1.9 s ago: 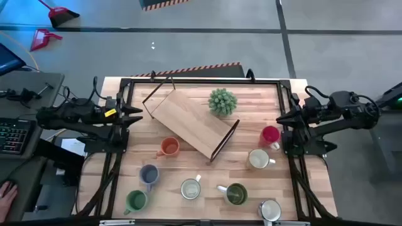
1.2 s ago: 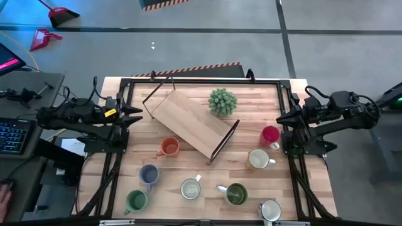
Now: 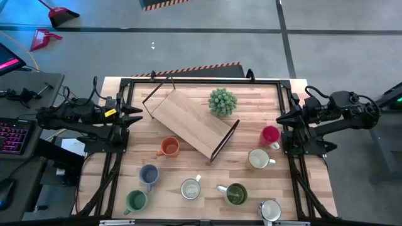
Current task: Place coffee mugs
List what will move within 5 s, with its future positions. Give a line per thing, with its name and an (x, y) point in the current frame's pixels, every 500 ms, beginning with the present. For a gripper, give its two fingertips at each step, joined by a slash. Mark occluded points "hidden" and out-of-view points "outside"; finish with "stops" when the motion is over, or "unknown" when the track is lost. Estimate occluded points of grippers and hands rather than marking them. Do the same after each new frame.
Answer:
robot's left gripper: (144, 111)/(144, 117) (143, 111)/(144, 116) (141, 99)/(142, 104) (141, 99)/(142, 105) (143, 97)/(144, 103) (148, 92)/(150, 98) (151, 87)/(153, 93) (162, 83)/(166, 91) (171, 97)/(174, 104) (173, 123)/(176, 129) (163, 134)/(166, 140)
robot's right gripper: (275, 122)/(275, 121) (275, 122)/(275, 121) (275, 122)/(275, 121) (273, 120)/(273, 119) (263, 115)/(263, 114) (259, 103)/(259, 102) (255, 100)/(255, 99) (250, 95)/(251, 92) (252, 94)/(254, 89) (250, 97)/(252, 93) (253, 101)/(255, 97)

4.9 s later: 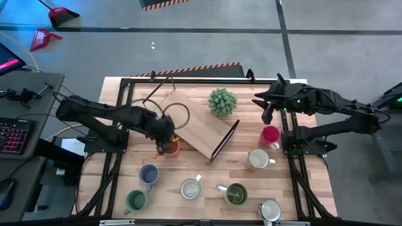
orange mug: (169, 148) (169, 148) (169, 148) (169, 148) (169, 148) (169, 148) (169, 148) (170, 149) (169, 146) (168, 135) (167, 122)
robot's left gripper: (164, 133)/(167, 139) (166, 136)/(169, 143) (168, 135)/(171, 142) (168, 134)/(172, 140) (168, 137)/(172, 143) (167, 138)/(170, 144) (167, 139)/(169, 145) (168, 142)/(169, 143) (168, 138)/(169, 138) (166, 128)/(166, 128) (163, 114)/(163, 114)
robot's right gripper: (252, 100)/(254, 96) (254, 103)/(255, 99) (253, 107)/(255, 103) stops

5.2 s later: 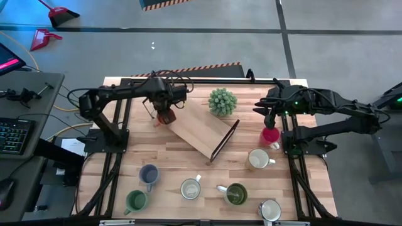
orange mug: (166, 117) (163, 114) (161, 112) stops
robot's left gripper: (161, 110)/(161, 110) (158, 106)/(158, 106) (156, 104)/(157, 105) (155, 102)/(157, 104) (155, 100)/(158, 105) (159, 91)/(162, 97) (153, 101)/(157, 106) (162, 124)/(166, 130) (188, 127)/(191, 133) (193, 108)/(197, 115) (192, 104)/(195, 110)
robot's right gripper: (253, 109)/(254, 105) (253, 109)/(254, 105) (253, 109)/(254, 106) (253, 109)/(254, 106) (253, 109)/(254, 106) (252, 111)/(254, 107) (251, 105)/(252, 101) (258, 108)/(258, 102) (252, 117)/(252, 112) (254, 104)/(256, 99) (273, 106)/(274, 101)

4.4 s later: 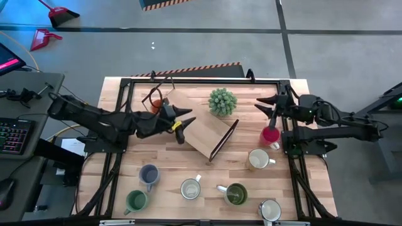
robot's left gripper: (193, 111)/(196, 117) (192, 104)/(195, 111) (192, 104)/(195, 111) (191, 121)/(193, 128) (183, 143)/(184, 149) (180, 145)/(182, 151) (180, 145)/(182, 151) (180, 145)/(182, 151) (180, 145)/(181, 151) stops
robot's right gripper: (254, 104)/(256, 99) (270, 104)/(271, 99) (276, 119)/(277, 115) (271, 128)/(272, 124) (270, 127)/(272, 123) (269, 126)/(271, 123) (270, 129)/(271, 126) (268, 130)/(270, 127) (264, 131)/(266, 128) (264, 130)/(264, 130) (268, 122)/(268, 122)

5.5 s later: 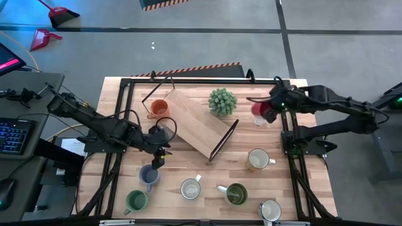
red mug with white handle: (261, 112) (237, 106) (216, 124) (204, 135) (201, 139) (203, 143) stops
robot's left gripper: (171, 147)/(172, 154) (164, 148)/(164, 154) (152, 136)/(153, 143) (140, 125)/(140, 131) stops
robot's right gripper: (268, 102)/(268, 102) (244, 98)/(244, 98) (221, 114)/(221, 114) (209, 124)/(209, 124) (205, 131)/(205, 131) (208, 134)/(208, 134) (209, 137)/(209, 137) stops

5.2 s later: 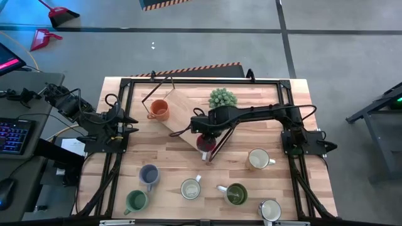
blue-grey mug: (150, 176) (150, 176) (150, 176) (150, 176) (150, 176) (150, 176) (150, 176) (150, 176) (150, 176) (153, 173) (157, 168)
robot's left gripper: (139, 123)/(139, 129) (139, 123)/(139, 129) (139, 124)/(140, 131) (148, 129)/(149, 135) (153, 153)/(157, 158) (147, 163)/(151, 169) (147, 165)/(151, 171) (148, 164)/(152, 171) (150, 162)/(153, 169) (153, 162)/(154, 165) (156, 159)/(156, 160)
robot's right gripper: (207, 136)/(210, 132) (198, 126)/(201, 121) (238, 124)/(239, 117) (249, 131)/(250, 125) (257, 131)/(258, 126) (259, 132)/(260, 127) (259, 133)/(260, 128) (260, 138)/(260, 133) stops

